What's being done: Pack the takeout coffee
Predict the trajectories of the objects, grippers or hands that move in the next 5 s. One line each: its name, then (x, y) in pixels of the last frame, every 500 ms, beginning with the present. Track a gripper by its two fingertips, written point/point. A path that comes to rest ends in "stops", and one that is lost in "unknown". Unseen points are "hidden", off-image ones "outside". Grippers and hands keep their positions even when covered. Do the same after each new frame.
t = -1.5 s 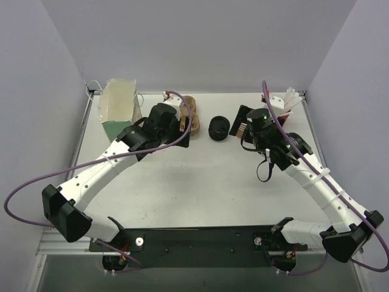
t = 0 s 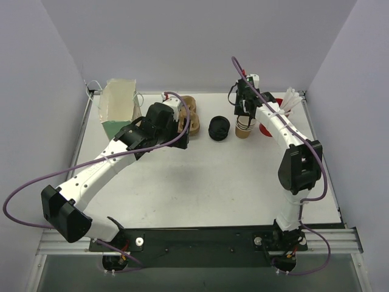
brown paper cup: (246, 121) (246, 121) (246, 121) (246, 121) (247, 121) (247, 120) (247, 120) (245, 114) (244, 108) (232, 138) (217, 160)
robot's left gripper: (167, 135)/(188, 140) (167, 136)/(188, 140) (166, 136)/(188, 140) (167, 136)/(188, 140) (165, 135)/(186, 140) (166, 135)/(187, 140) (165, 135)/(186, 139) (164, 135)/(185, 139) (163, 135)/(184, 138) (151, 135)/(173, 136) (147, 145)/(169, 144)
robot's right gripper: (239, 112)/(242, 112) (236, 114)/(240, 114) (236, 117)/(238, 117) (237, 113)/(239, 113) (236, 117)/(237, 117) (237, 116)/(238, 116) (238, 116)/(238, 116) (236, 110)/(236, 110) (234, 105)/(234, 105) (220, 132)/(220, 132) (203, 163)/(203, 163)

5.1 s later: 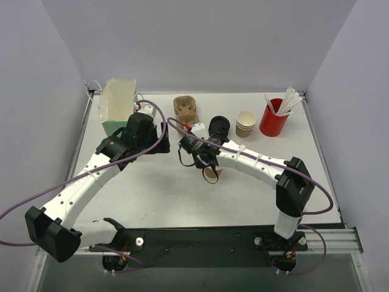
robot's right gripper: (202, 164)/(202, 164) (203, 165)/(203, 165) (201, 165)/(203, 164) (199, 151)/(203, 150) (212, 119)/(215, 119) (209, 124)/(211, 124) (208, 125)/(209, 124) (208, 125)/(210, 125) (209, 125)/(209, 125) stops

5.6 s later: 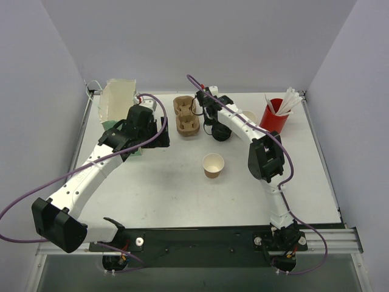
black cup lid: (221, 127) (221, 127) (221, 123) (216, 117) (205, 115) (197, 111) (198, 104) (197, 106) (196, 115) (200, 123) (201, 123)
robot's left gripper: (147, 141)/(168, 140) (147, 141)/(168, 140) (147, 141)/(169, 140) (154, 139)/(174, 138) (166, 136)/(183, 136) (171, 133)/(186, 134) (166, 126)/(180, 125) (175, 121)/(187, 119) (177, 118)/(194, 121) (176, 120)/(193, 123) (178, 123)/(194, 125)
robot's right gripper: (212, 123)/(212, 123) (212, 123)/(212, 123) (212, 120)/(212, 120) (206, 109)/(206, 109) (199, 108)/(199, 108) (197, 103)/(197, 103) (202, 96)/(202, 96) (203, 99)/(203, 99) (189, 106)/(189, 106) (192, 114)/(192, 114) (192, 113)/(192, 113)

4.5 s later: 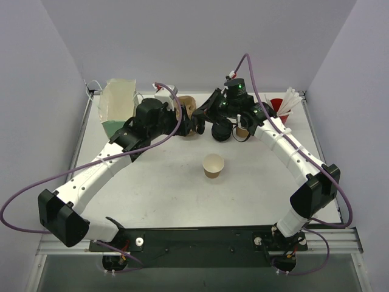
black cup lid: (200, 123) (201, 123) (200, 125) (199, 128) (198, 136) (195, 153) (194, 153) (194, 150) (192, 145) hidden hidden
robot's left gripper: (176, 121)/(193, 123) (178, 122)/(194, 125) (184, 122)/(198, 125) (186, 122)/(196, 124) (188, 122)/(193, 123) (179, 124)/(188, 123) (181, 145)/(189, 145) (182, 153)/(187, 153) (184, 146)/(184, 146) (176, 126)/(176, 126) (175, 135)/(175, 135)
robot's right gripper: (192, 114)/(192, 114) (192, 113)/(192, 113) (190, 116)/(190, 116) (190, 116)/(190, 116) (188, 114)/(192, 117) (200, 113)/(206, 117) (211, 120)/(216, 124) (211, 121)/(216, 124) (210, 122)/(216, 124) (192, 149)/(198, 144) (183, 159)/(189, 150)

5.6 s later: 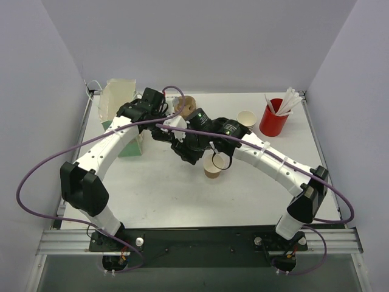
black cup lid: hidden hidden hidden hidden hidden hidden (201, 113) (203, 96) (203, 95) (201, 93) (198, 95)
robot's left gripper: (175, 143)/(175, 143) (176, 145)/(176, 145) (177, 146)/(177, 146) (178, 146)/(178, 146) (175, 145)/(182, 146) (166, 120)/(178, 120) (176, 114)/(184, 113) (189, 107)/(193, 104) (194, 106)/(197, 100) (201, 106)/(203, 98) (199, 101)/(200, 95)
robot's right gripper: (180, 159)/(184, 151) (179, 163)/(181, 158) (180, 162)/(181, 159) (181, 161)/(181, 160) (181, 158)/(181, 158) (184, 137)/(184, 137) (205, 108)/(205, 108) (213, 91)/(213, 91) (214, 88)/(214, 88) (209, 89)/(209, 89) (209, 94)/(209, 94)

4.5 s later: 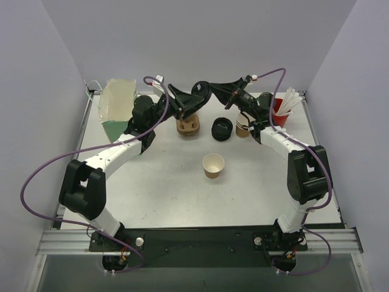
black cup lid: (201, 93) (198, 96) (197, 98) (197, 100) (203, 117) (211, 140) (215, 152) (216, 158) (215, 161) stops
robot's left gripper: (201, 105)/(203, 97) (199, 102)/(200, 95) (199, 98)/(199, 96) (199, 98)/(199, 96) (204, 115)/(204, 113) (214, 146)/(215, 145) (218, 157)/(219, 156) (218, 161)/(219, 160) (218, 164)/(219, 162) stops
robot's right gripper: (209, 89)/(209, 89) (208, 94)/(208, 94) (209, 97)/(208, 98) (208, 106)/(207, 111) (219, 121)/(222, 126) (226, 134)/(235, 141) (224, 148)/(235, 156) (223, 148)/(234, 156) (218, 149)/(229, 157) (216, 152)/(226, 160) (214, 154)/(224, 162)

